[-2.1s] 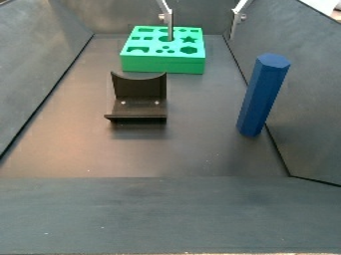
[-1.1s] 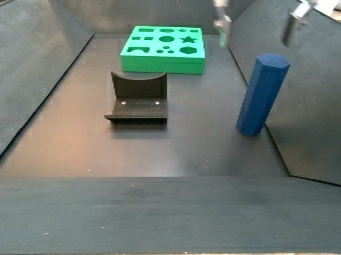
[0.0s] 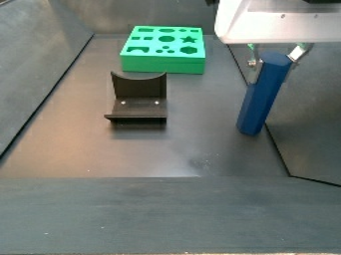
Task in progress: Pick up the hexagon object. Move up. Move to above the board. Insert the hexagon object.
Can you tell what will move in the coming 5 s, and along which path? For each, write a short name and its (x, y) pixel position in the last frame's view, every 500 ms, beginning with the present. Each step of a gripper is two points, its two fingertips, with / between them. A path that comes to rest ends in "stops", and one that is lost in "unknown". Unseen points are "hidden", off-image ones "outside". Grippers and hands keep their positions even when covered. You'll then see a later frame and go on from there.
blue hexagonal peg: (263, 93) (262, 91) (261, 86) (272, 63) (286, 40) (282, 27) (278, 14) (274, 1) (233, 1) hidden hidden
gripper: (257, 81)/(277, 80) (256, 78)/(276, 77) (253, 73)/(274, 73) (263, 47)/(285, 47) (276, 20)/(301, 20) outside outside outside outside outside outside

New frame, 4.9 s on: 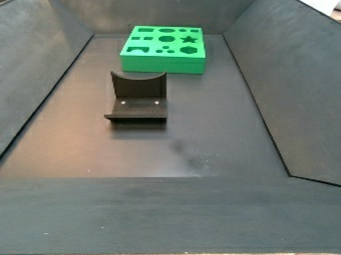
blue hexagonal peg: hidden hidden hidden hidden hidden (204, 1) (203, 2) (199, 9) (193, 19) (197, 25) (202, 33)
green board with shaped holes: (163, 50) (163, 50) (163, 50) (163, 50) (163, 50) (163, 50) (163, 50) (163, 50) (163, 50) (168, 51) (174, 52)
gripper: outside outside outside outside outside outside outside outside outside (188, 10)/(202, 11) (196, 28)/(210, 28)

